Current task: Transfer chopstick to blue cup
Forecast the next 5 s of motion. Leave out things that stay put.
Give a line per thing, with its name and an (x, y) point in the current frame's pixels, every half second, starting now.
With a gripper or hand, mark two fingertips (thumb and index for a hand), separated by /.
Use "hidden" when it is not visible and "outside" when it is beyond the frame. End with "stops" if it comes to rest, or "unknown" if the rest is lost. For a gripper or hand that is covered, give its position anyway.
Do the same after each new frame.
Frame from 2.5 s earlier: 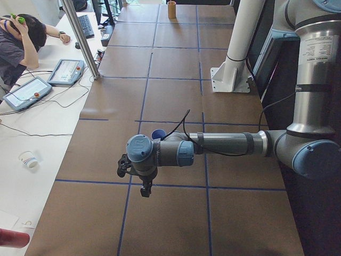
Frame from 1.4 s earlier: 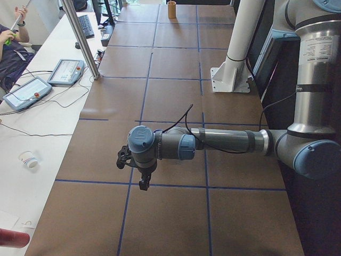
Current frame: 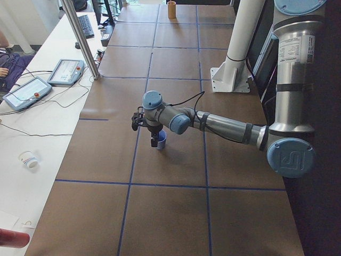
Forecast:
blue cup: (159, 139) (159, 139) (159, 139) (159, 135) (159, 130) (161, 104) (163, 75) (165, 73) stops
robot's left gripper: (156, 146)/(158, 131) (157, 150)/(159, 135) (158, 151)/(160, 137) (158, 148)/(159, 142) (159, 136)/(159, 135) (158, 100)/(158, 99) (166, 75)/(165, 75) (166, 74)/(166, 73) (169, 75)/(169, 74) (170, 75)/(168, 68) (168, 71)/(164, 61)

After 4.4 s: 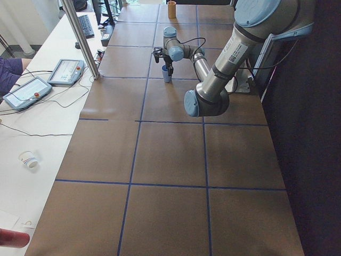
hand on the left: outside outside outside outside outside outside (15, 43)/(19, 47) (12, 44)/(16, 50) (11, 45)/(14, 51) (10, 45)/(13, 51) (9, 46)/(12, 52)
robot's left gripper: (170, 76)/(168, 70) (168, 71)/(165, 62) stops
robot's right gripper: outside (168, 0)/outside (170, 1)/outside (171, 2)/outside (171, 3)/outside (169, 2)/outside (168, 1)/outside (167, 0)/outside (166, 0)/outside (164, 0)/outside (164, 1)/(172, 0)

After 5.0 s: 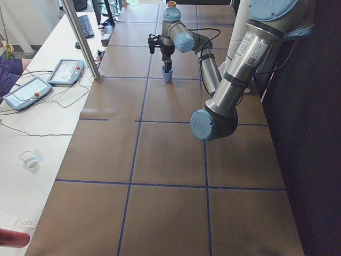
robot's right gripper: (163, 1)/(171, 0) (166, 1)/(175, 0) (168, 2)/(176, 1) (168, 2)/(176, 2) (169, 3)/(174, 3) (171, 3)/(172, 3) (171, 2)/(172, 2) outside outside outside outside

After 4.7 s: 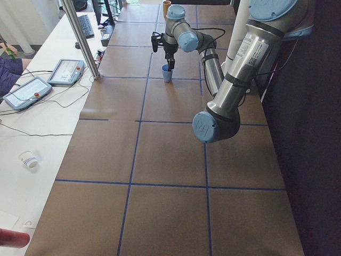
pink chopstick: hidden hidden hidden (161, 21) hidden hidden hidden hidden hidden hidden (172, 69)
robot's left gripper: (169, 71)/(167, 60) (170, 74)/(168, 62) (167, 82)/(166, 70) (163, 97)/(163, 85) (161, 107)/(163, 95) (161, 109)/(163, 97) (161, 110)/(163, 97) (161, 110)/(163, 98) (163, 116)/(165, 103) (155, 140)/(159, 125) (154, 170)/(158, 152)
robot's right gripper: outside outside outside (168, 14)/(168, 13) (173, 30)/(174, 29) (178, 45)/(178, 44) (177, 52)/(178, 51) (174, 54)/(178, 50) (168, 39)/(174, 35) (159, 25)/(162, 21) (164, 13)/(163, 8)

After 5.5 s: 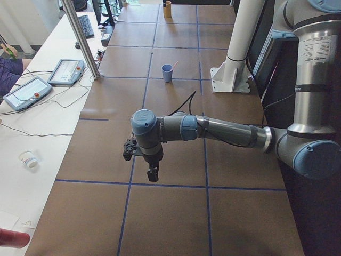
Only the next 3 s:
robot's left gripper: (157, 179)/(160, 161) (157, 180)/(160, 161) (158, 183)/(161, 164) (158, 183)/(161, 165) (158, 183)/(161, 164) (159, 185)/(162, 166) (154, 192)/(157, 172)
robot's right gripper: (166, 7)/(166, 3) (170, 3)/outside (175, 2)/outside stops

